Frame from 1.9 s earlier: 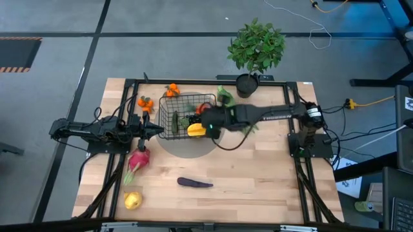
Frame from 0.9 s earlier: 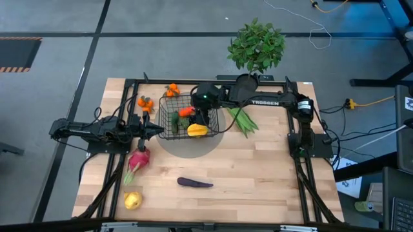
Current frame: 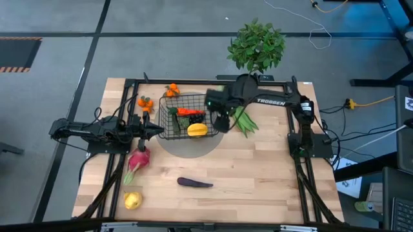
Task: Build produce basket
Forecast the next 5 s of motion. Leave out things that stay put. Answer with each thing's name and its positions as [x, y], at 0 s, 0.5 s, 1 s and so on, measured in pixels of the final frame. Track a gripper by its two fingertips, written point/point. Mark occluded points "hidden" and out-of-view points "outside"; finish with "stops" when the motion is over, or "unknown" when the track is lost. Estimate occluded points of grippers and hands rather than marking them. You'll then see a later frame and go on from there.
robot's left gripper: [164, 129]/[163, 130] [164, 129]/[163, 130] [159, 125]/[159, 126] [162, 133]/[161, 134] [142, 161]/[142, 161] [134, 172]/[135, 173] [128, 172]/[132, 175] [130, 174]/[135, 178] [128, 172]/[135, 177] [127, 166]/[134, 171] [128, 164]/[134, 169]
robot's right gripper: [222, 122]/[225, 113] [238, 146]/[239, 137] [270, 150]/[270, 140] [268, 154]/[271, 146] [259, 157]/[261, 148] [255, 158]/[258, 149] [254, 158]/[256, 149] stops

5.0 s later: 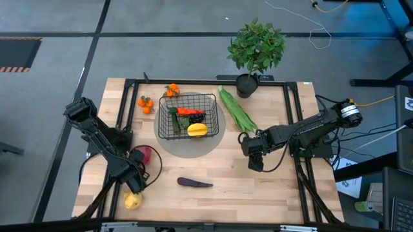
pink radish with green stalks: [139, 162] [138, 163] [137, 162] [153, 136] hidden hidden [172, 125] [172, 127] [173, 127] stops
robot's left gripper: [128, 164]/[134, 169] [131, 169]/[132, 169] [131, 173]/[131, 173] [156, 148]/[156, 148] [179, 114]/[179, 114] [185, 105]/[187, 109] [189, 105]/[191, 111] [168, 106]/[171, 111] [165, 123]/[168, 128] [166, 126]/[169, 131] [176, 123]/[178, 128]

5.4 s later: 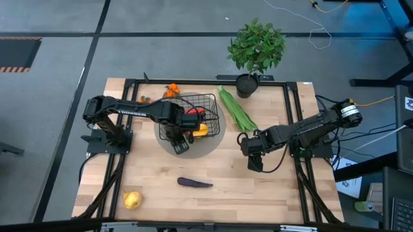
pink radish with green stalks: [178, 127] [179, 126] [179, 126] [179, 126] [179, 126] [180, 126] [187, 123] [195, 120] [198, 119] stops
robot's left gripper: [178, 138]/[180, 142] [191, 118]/[194, 122] [188, 130]/[187, 135] [192, 131]/[191, 137] [191, 135]/[191, 136] [190, 133]/[190, 133] [196, 119]/[196, 119] [207, 106]/[207, 106] [213, 104]/[213, 107] [208, 101]/[209, 107] [203, 102]/[204, 108]

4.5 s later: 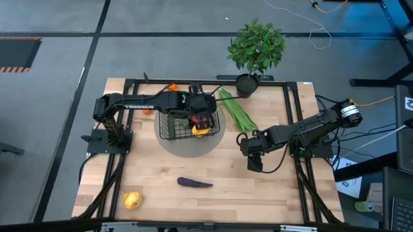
orange carrot with green top: hidden [186, 111] [186, 111] [186, 111] hidden hidden hidden [184, 111] [178, 110] [172, 109] [172, 108]
pink radish with green stalks: [199, 119] [199, 118] [199, 118] [199, 118] [199, 118] [199, 118] [199, 118] [197, 116] [189, 116] [180, 117] [179, 120]
black wire basket: [189, 116] [189, 116] [189, 116] [189, 116] [189, 116] [189, 116] [189, 116] [188, 115] [183, 113] [177, 111] [177, 111]
round gray mat: [190, 124] [190, 124] [190, 124] [190, 124] [190, 124] [190, 124] [190, 124] [189, 124] [184, 122] [178, 120] [178, 120]
yellow star fruit: [201, 129] [201, 129] [201, 129] [201, 129] [201, 129] [201, 129] [201, 129] [200, 128] [195, 124] [190, 121] hidden
dark green cucumber: [171, 126] [171, 126] [171, 126] [171, 126] [171, 126] [171, 126] [171, 126] [170, 126] [165, 125] [160, 124] [160, 124]
small green broccoli: [184, 122] [184, 122] [184, 122] [184, 122] [184, 122] [184, 122] [184, 122] [183, 121] [178, 119] [171, 117] hidden
tangerine cluster: [172, 90] [172, 90] [172, 90] [172, 90] [172, 90] [172, 90] [172, 90] hidden [166, 89] [161, 90] [161, 90]
robot's left gripper: [208, 101]/[209, 107] [203, 102]/[204, 108] [172, 105]/[175, 110] [211, 104]/[213, 110] [205, 107]/[207, 113] [173, 108]/[176, 113] [208, 107]/[209, 113] [205, 107]/[207, 112] [186, 106]/[188, 111] [183, 118]/[185, 123] [174, 121]/[177, 126]

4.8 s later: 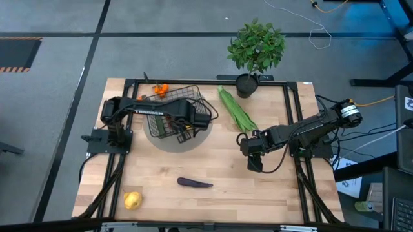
orange carrot with green top: [172, 108] [173, 108] [173, 107] [173, 107] [174, 108] [180, 111] [187, 114] stops
pink radish with green stalks: [179, 119] [178, 120] [178, 121] [178, 121] [181, 121] [189, 125] [190, 130] [190, 130] [190, 130] [190, 130] [191, 123]
black wire basket: [177, 111] [177, 111] [177, 111] [177, 111] [179, 112] [187, 116] [190, 119] stops
round gray mat: [178, 120] [178, 120] [178, 120] [178, 120] [180, 121] [188, 124] [191, 127] stops
yellow star fruit: hidden hidden [191, 119] [191, 119] [193, 119] [201, 122] [203, 128] [203, 129] stops
dark green cucumber: [160, 124] [160, 124] [160, 124] hidden hidden [171, 130] stops
dark grape bunch: hidden hidden [183, 111] [183, 111] [185, 112] [192, 116] [196, 119] [196, 120] [196, 120] [196, 120] hidden
robot's left gripper: [174, 120]/[177, 125] [171, 118]/[175, 123] [167, 115]/[170, 120] [162, 101]/[166, 107] stops
robot's right gripper: [249, 159]/[250, 150] [249, 159]/[250, 150] [218, 146]/[218, 136] [203, 134]/[202, 124] [205, 129]/[204, 120] [207, 138]/[208, 129] [203, 144]/[206, 136] [197, 141]/[200, 132] [197, 131]/[201, 122] [197, 128]/[197, 126] [196, 121]/[196, 121]

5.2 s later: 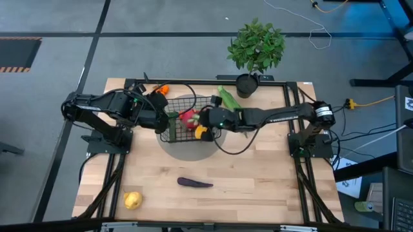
pink radish with green stalks: [191, 119] [196, 118] [201, 117] [205, 116] stops
robot's left gripper: [161, 100]/[165, 106] [161, 100]/[165, 106] [161, 100]/[165, 106] [161, 100]/[165, 106] [161, 100]/[165, 106] [161, 100]/[165, 106] [162, 108]/[165, 114] [158, 123]/[161, 129] [158, 119]/[161, 124] [160, 123]/[164, 129] [191, 170]/[191, 176]
robot's right gripper: [198, 114]/[198, 114] [207, 104]/[207, 104] [208, 119]/[209, 119] [209, 123]/[209, 123] [210, 125]/[210, 124] [210, 130]/[211, 121] [221, 137]/[222, 127] [262, 146]/[263, 136] [259, 143]/[263, 135] [256, 144]/[260, 136] [256, 145]/[260, 137]

